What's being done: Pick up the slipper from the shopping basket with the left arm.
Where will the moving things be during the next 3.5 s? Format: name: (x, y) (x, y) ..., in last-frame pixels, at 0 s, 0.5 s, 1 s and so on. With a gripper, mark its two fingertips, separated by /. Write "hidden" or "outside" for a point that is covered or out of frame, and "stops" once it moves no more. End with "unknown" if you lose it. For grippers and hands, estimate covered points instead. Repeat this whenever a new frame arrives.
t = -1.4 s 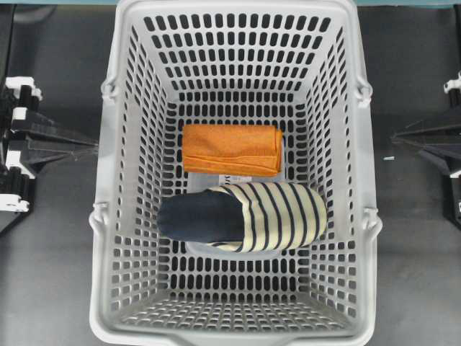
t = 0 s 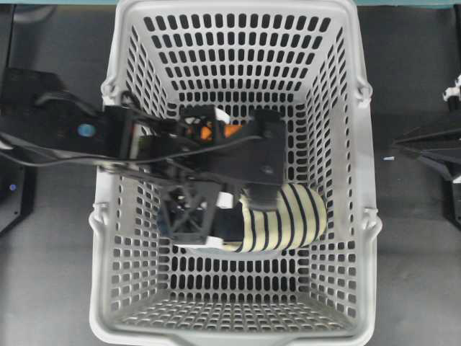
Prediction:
navy and cream striped slipper: (242, 217) (242, 217) (242, 217) (241, 222) (243, 225) (248, 207) stops
left gripper: (203, 126)/(193, 231) (225, 141)/(223, 239) (238, 156)/(241, 246) (238, 175)/(240, 242) (240, 182)/(238, 224) (242, 159)/(235, 202) stops
right gripper: (393, 142)/(393, 146) (391, 147)/(391, 151) (390, 152)/(390, 155) stops

